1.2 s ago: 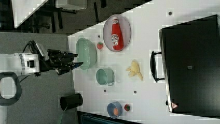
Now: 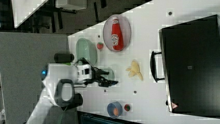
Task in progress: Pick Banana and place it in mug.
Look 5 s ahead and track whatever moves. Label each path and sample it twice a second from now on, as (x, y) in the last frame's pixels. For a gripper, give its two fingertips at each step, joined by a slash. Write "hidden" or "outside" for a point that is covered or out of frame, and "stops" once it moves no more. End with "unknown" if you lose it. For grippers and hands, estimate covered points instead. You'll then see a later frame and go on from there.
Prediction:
yellow peeled toy banana: (135, 70) (135, 70) (135, 70) (132, 67) (124, 65) (88, 65) (78, 70) (88, 79) (94, 79) (101, 79) (104, 79)
black robot gripper: (109, 73)/(118, 82) (123, 74)/(129, 79) (133, 75)/(138, 78) (131, 73)/(135, 74) (124, 71)/(127, 72) (89, 71)/(92, 74) (78, 76)/(82, 79) (87, 83)/(90, 86) (85, 80)/(90, 85) (84, 77)/(90, 84) (78, 74)/(84, 84)

